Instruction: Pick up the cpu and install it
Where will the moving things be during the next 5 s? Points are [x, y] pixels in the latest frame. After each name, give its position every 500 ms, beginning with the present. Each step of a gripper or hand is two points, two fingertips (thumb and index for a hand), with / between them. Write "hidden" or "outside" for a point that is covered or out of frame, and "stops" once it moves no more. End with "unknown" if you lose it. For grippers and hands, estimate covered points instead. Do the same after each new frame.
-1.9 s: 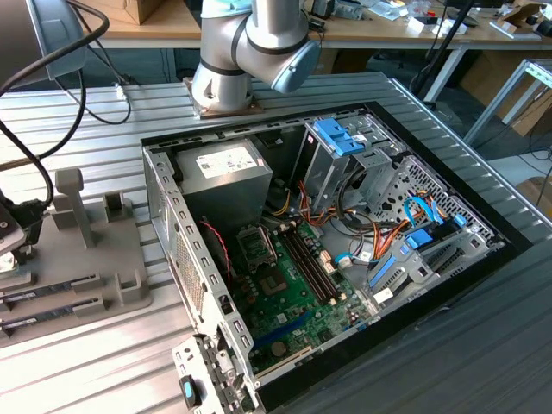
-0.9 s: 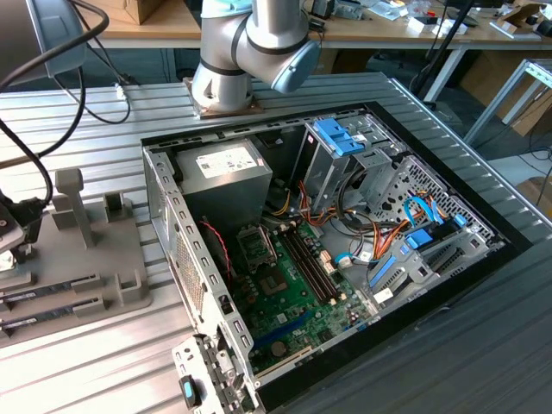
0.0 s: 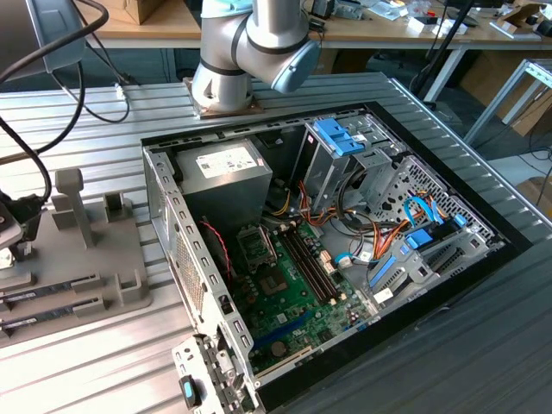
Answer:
gripper: [18, 257]/outside [17, 256]/outside [17, 256]/outside [16, 255]/outside [16, 253]/outside [14, 252]/outside [13, 250]/outside [12, 249]/outside [11, 246]/outside [10, 245]/outside [9, 242]/outside

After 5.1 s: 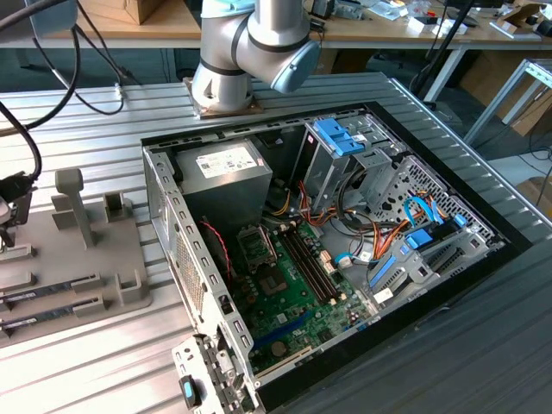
gripper: [8, 242]/outside [6, 239]/outside [5, 237]/outside [4, 235]/outside [2, 233]/outside [1, 230]/outside outside outside outside outside outside

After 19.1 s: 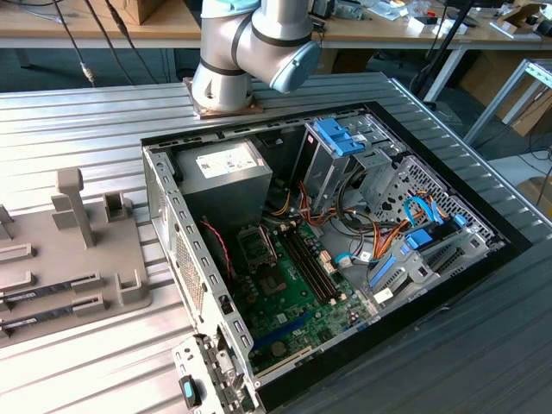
human hand: outside outside outside outside outside outside outside [324, 381]/[336, 371] [456, 331]/[461, 320] [452, 318]/[459, 310] outside

